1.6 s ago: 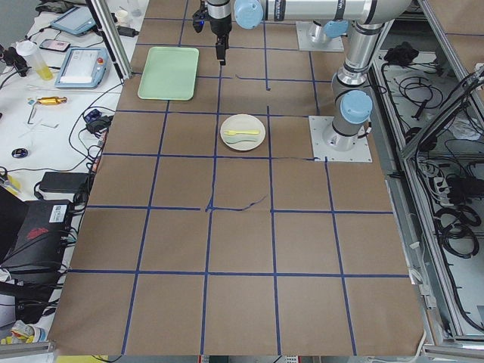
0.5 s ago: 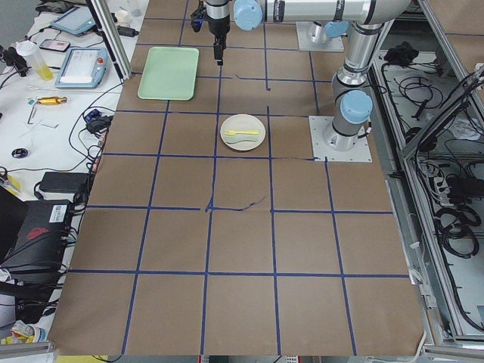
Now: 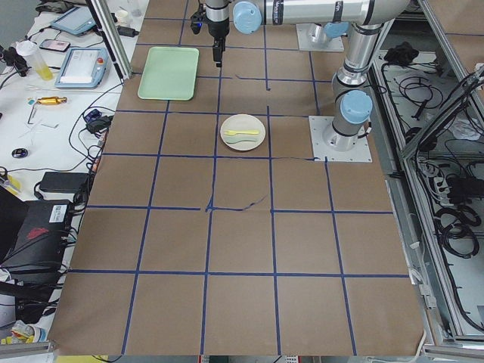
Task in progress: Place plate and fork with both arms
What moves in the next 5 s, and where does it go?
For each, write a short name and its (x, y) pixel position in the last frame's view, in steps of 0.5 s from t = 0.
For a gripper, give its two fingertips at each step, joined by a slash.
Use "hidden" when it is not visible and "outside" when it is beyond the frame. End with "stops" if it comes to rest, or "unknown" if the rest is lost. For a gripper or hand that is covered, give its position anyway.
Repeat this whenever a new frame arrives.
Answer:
robot's left gripper: (220, 67)/(223, 52) (219, 65)/(222, 50) (220, 65)/(222, 49) (217, 82)/(216, 66) (224, 118)/(220, 100) (234, 136)/(231, 119) (243, 148)/(240, 134) (247, 152)/(245, 139) (248, 156)/(247, 144) (248, 153)/(248, 149) (245, 152)/(245, 151)

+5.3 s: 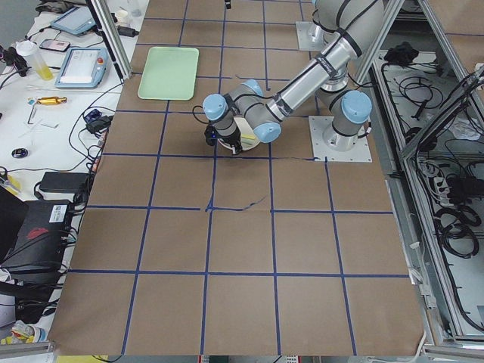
round cream plate: (238, 132) (230, 122) (222, 112) (213, 100) (199, 87) (177, 74) (173, 70) stops
yellow fork: (239, 134) (230, 123) (222, 112) hidden hidden hidden hidden hidden hidden (172, 68) (172, 68)
pale green spoon: (237, 140) hidden hidden hidden hidden hidden hidden hidden hidden (172, 73) (172, 73)
robot's left gripper: (241, 151)/(241, 150) (239, 146)/(239, 145) (232, 135)/(232, 135) (215, 109)/(215, 108) (197, 93)/(197, 92) (178, 89)/(178, 88) (174, 84)/(174, 83) (176, 81)/(176, 80) (177, 83)/(177, 82) (176, 84)/(175, 75) (179, 89)/(177, 73)
robot's right gripper: (228, 8)/outside (229, 8)/outside (228, 7)/outside (228, 6)/outside (229, 5)/outside (230, 4)/outside (230, 5)/outside (230, 5)/outside (230, 5)/outside (228, 3)/outside (214, 11)/(214, 0)

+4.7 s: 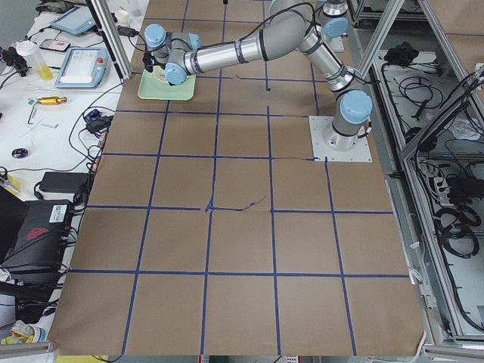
robot's left gripper: (175, 83)/(173, 70) (183, 93)/(182, 78) (197, 100)/(198, 86) (211, 100)/(212, 86) (216, 103)/(216, 89) (219, 105)/(219, 91) stops
robot's right gripper: (226, 3)/outside (209, 16)/(209, 6) (199, 33)/(199, 23) (188, 46)/(188, 38) (177, 53)/(178, 47) (174, 59)/(174, 55) (174, 65)/(174, 60) (174, 67)/(175, 63) stops

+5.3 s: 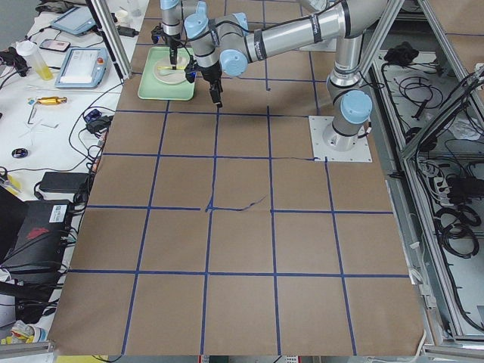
yellow fork: (172, 68) (172, 68) (172, 68) (172, 68) (172, 67) (172, 65) (171, 56) (173, 51) (176, 49) (177, 54) (177, 57)
robot's right gripper: (174, 68)/(175, 63) (174, 69)/(175, 63) (174, 68)/(174, 62) (175, 69)/(175, 63) (176, 70)/(177, 65) (176, 66)/(176, 65) (175, 60)/(175, 59) (176, 48)/(176, 47) (180, 49)/(180, 49) (179, 53)/(179, 53) (180, 50)/(179, 45)

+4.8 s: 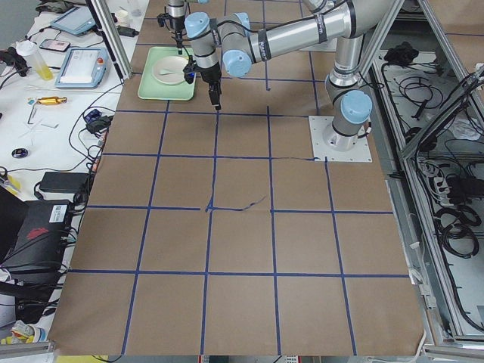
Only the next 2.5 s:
robot's left gripper: (219, 109)/(219, 95) (219, 108)/(219, 94) (215, 101)/(215, 87) (215, 94)/(216, 80) (217, 81)/(216, 65) (219, 71)/(219, 56)
robot's right gripper: (180, 53)/(180, 51) (185, 39)/(184, 31) (206, 13)/(204, 3) outside outside outside

